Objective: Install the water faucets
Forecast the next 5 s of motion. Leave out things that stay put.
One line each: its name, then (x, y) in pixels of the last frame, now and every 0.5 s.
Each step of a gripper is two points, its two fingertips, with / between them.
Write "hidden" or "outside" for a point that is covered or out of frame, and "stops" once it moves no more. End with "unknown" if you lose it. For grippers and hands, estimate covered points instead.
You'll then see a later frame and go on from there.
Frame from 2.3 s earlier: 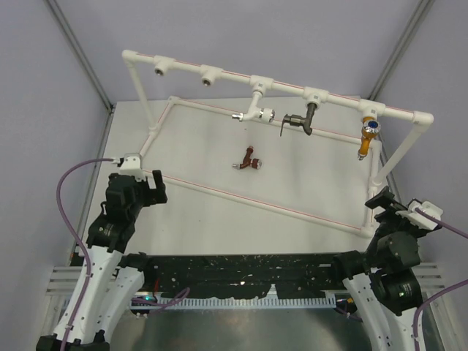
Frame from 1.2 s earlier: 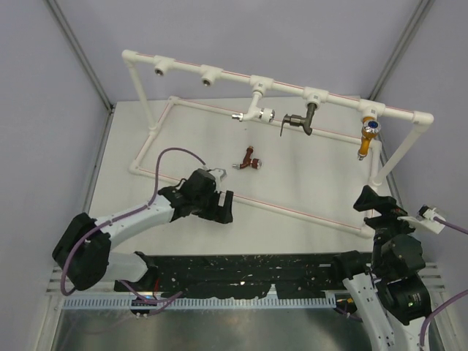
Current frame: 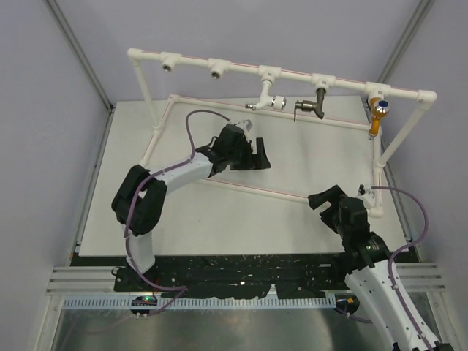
white pipe frame with mounted faucets: (280, 133) (280, 133) (279, 130) (272, 126) (263, 129) (264, 135) (265, 141) stops
robot's left gripper: (249, 165)/(269, 164) (205, 151)/(226, 148) (202, 173)/(223, 171) (207, 176)/(226, 173) (216, 189)/(234, 186) (229, 205)/(248, 203) (218, 196)/(238, 197) (193, 197)/(215, 199) stops
robot's right gripper: (310, 198)/(326, 214) (307, 198)/(317, 218) (303, 183)/(315, 202) (296, 178)/(313, 191) (302, 170)/(320, 183) (305, 160)/(325, 171) (274, 162)/(290, 165) (250, 159)/(262, 163) (249, 161)/(256, 164) (246, 175)/(248, 175) (253, 165)/(262, 164)

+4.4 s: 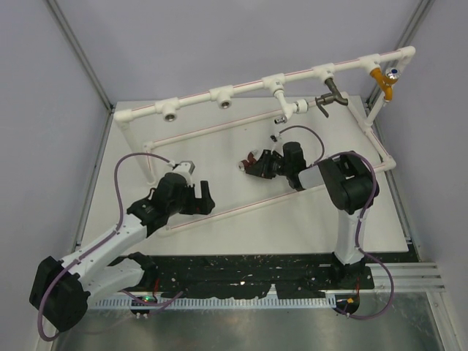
brown faucet: (250, 162) (250, 162) (250, 162) (248, 163) (243, 172) (236, 173) (230, 175) (220, 177) (211, 193) (215, 199) (220, 200)
robot's left gripper: (189, 201)/(213, 202) (193, 199)/(216, 201) (192, 203)/(215, 203) (195, 204)/(217, 202) (202, 194)/(221, 186) (213, 183)/(229, 172) (219, 176)/(224, 172) (207, 174)/(215, 173) (197, 185)/(204, 192) (204, 192)/(208, 203) (214, 190)/(216, 203)
robot's right gripper: (246, 172)/(248, 172) (252, 167)/(260, 166) (255, 171)/(264, 169) (254, 172)/(259, 171) (249, 180)/(254, 179) (237, 182)/(241, 181) (234, 186)/(239, 185) (235, 187)/(250, 178) (246, 194)/(259, 176) (241, 197)/(247, 171) (227, 219)/(226, 191)

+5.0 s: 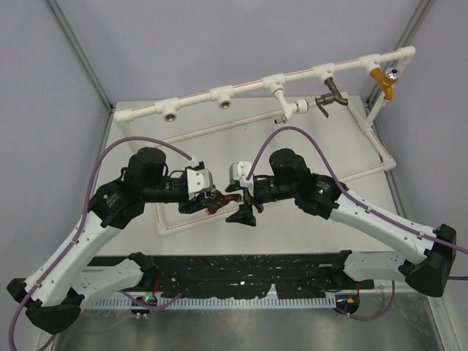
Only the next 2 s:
brown faucet: (220, 200) (220, 203) (220, 203) (225, 199) (231, 195)
robot's left gripper: (214, 190)/(216, 203) (215, 193)/(216, 206) (216, 193)/(217, 206) (214, 191)/(216, 205) (170, 155)/(191, 177)
robot's right gripper: (227, 219)/(226, 191) (221, 215)/(221, 194) (219, 213)/(218, 195) (218, 209)/(217, 200) (231, 197)/(233, 188)

